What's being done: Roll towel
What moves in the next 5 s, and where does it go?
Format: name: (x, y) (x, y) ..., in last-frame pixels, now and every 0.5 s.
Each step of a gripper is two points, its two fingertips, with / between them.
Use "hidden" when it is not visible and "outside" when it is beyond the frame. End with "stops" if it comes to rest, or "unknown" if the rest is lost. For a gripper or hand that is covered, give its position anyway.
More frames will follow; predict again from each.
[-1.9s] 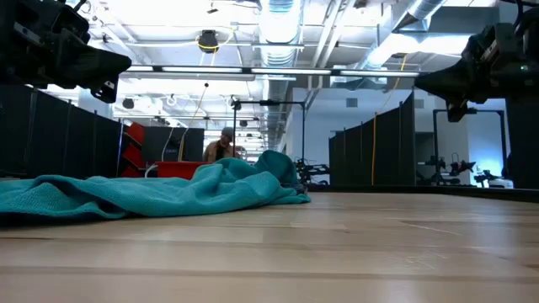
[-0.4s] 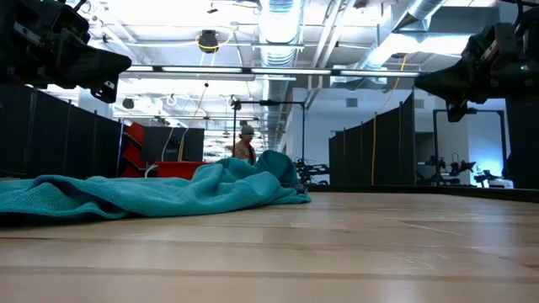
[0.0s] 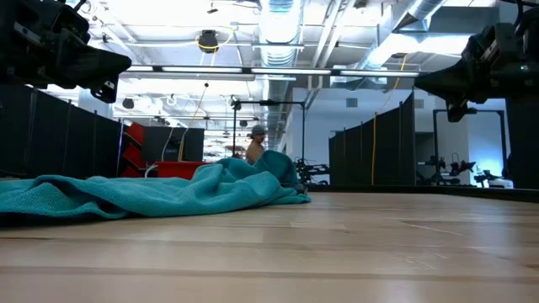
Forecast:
teal towel: (160, 190) (160, 190) (160, 190) (160, 190) (160, 190) (160, 190) (160, 190) (160, 190) (160, 191) (163, 189) (170, 184)
left gripper: (131, 61)/(129, 64) (131, 61)/(129, 64) (131, 61)/(129, 64) (135, 47)/(132, 50) (134, 37)/(131, 40) (131, 34)/(128, 37) (128, 40)/(125, 43) (127, 47)/(124, 51) (126, 52)/(124, 56) (129, 49)/(126, 52) (134, 39)/(132, 43)
right gripper: (414, 81)/(416, 84) (414, 81)/(416, 84) (414, 81)/(416, 84) (370, 30)/(373, 32) (308, 8)/(312, 12) (296, 86)/(302, 88) (266, 168)/(275, 173) (260, 169)/(271, 176) (258, 176)/(268, 182) (262, 171)/(268, 175) (265, 139)/(270, 142)

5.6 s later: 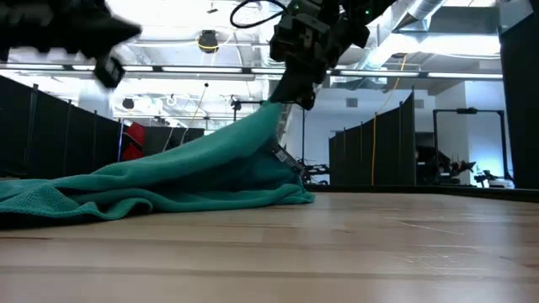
teal towel: (179, 178) (183, 179) (186, 176) (186, 176) (186, 176) (186, 176) (186, 176) (182, 174) (172, 160) (200, 138) (222, 128)
left gripper: (141, 29)/(139, 32) (162, 54)/(137, 55) (94, 91)/(85, 94) (49, 153)/(29, 156) (59, 171)/(34, 177) (55, 182)/(27, 188) (43, 187)/(18, 192) (45, 169)/(37, 171) (97, 97)/(92, 98) outside outside
right gripper: (268, 101)/(272, 104) (287, 103)/(291, 105) (296, 87)/(300, 90) (296, 89)/(301, 92) (296, 89)/(301, 92) (297, 89)/(301, 92) (297, 89)/(302, 92) (297, 89)/(302, 92) (297, 86)/(301, 89) (299, 66)/(304, 69) (313, 45)/(318, 47)

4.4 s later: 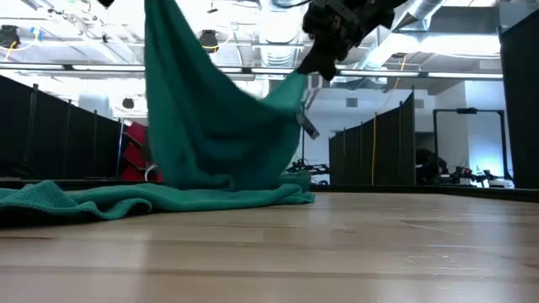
teal towel: (195, 141) (218, 130) (240, 119) (258, 107) (261, 107) (261, 111) (268, 100) (268, 100) (318, 114) (352, 132) (324, 147)
right gripper: (296, 71)/(301, 73) (311, 50)/(315, 51) (324, 18)/(328, 21) (334, 6)/(338, 10) (334, 13)/(338, 16) (332, 24)/(336, 25) outside outside outside outside (303, 32)/(307, 34)

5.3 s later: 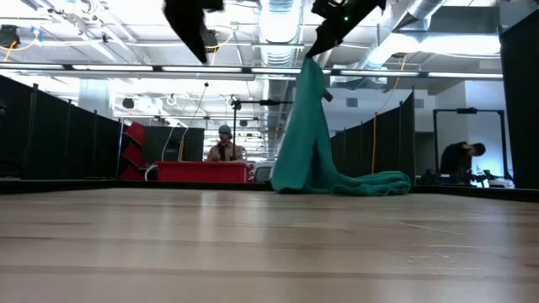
teal towel: (322, 155) (322, 157) (323, 157) (323, 157) (323, 157) (323, 157) (323, 157) (305, 137) (287, 117) (269, 98) (275, 94)
left gripper: (206, 61)/(203, 63) (277, 136)/(274, 137) (279, 167)/(275, 170) (284, 181)/(280, 184) (285, 177)/(281, 180) (286, 163)/(283, 166) (287, 149)/(284, 151) outside outside outside outside
right gripper: (306, 56)/(309, 58) (309, 64)/(312, 66) (310, 64)/(313, 67) (310, 65)/(313, 67) (310, 64)/(313, 67) (311, 65)/(314, 68) (312, 66)/(315, 68) (317, 47)/(320, 49) (322, 28)/(326, 29) (327, 8)/(331, 10) (334, 8)/(339, 10)

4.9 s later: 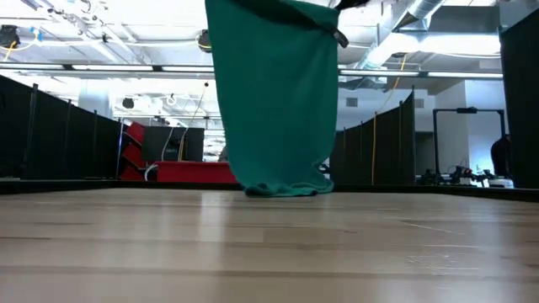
teal towel: (276, 94) (269, 95) (274, 89) (270, 90) (267, 90) (253, 92) (232, 95) (216, 97) (219, 100) (231, 102) (238, 122)
right gripper: (334, 8)/(339, 10) outside outside outside outside outside outside outside (357, 2)/(363, 5) (390, 5)/(397, 9) (384, 3)/(392, 6)

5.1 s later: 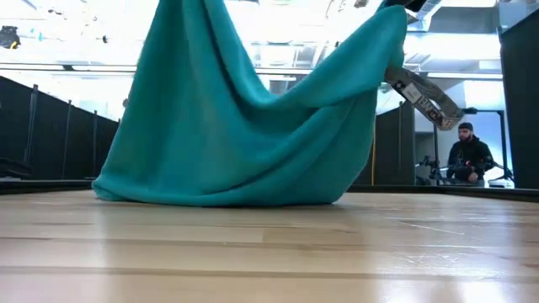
teal towel: (239, 126) (252, 173) (264, 219) (255, 239) (251, 240) (251, 240) (251, 240) (251, 241) (255, 242) stops
left gripper: outside outside outside outside (114, 88)/(109, 91) (125, 113)/(123, 115) (143, 154)/(145, 156) (158, 187)/(164, 189) (158, 186)/(164, 188) (166, 179)/(170, 181) (178, 176)/(182, 178)
right gripper: (383, 3)/(391, 6) outside outside outside (312, 127)/(321, 132) (311, 136)/(318, 141) (307, 151)/(314, 155) (305, 163)/(310, 166) (305, 163)/(310, 165) (303, 167)/(308, 170) (301, 175)/(306, 178)

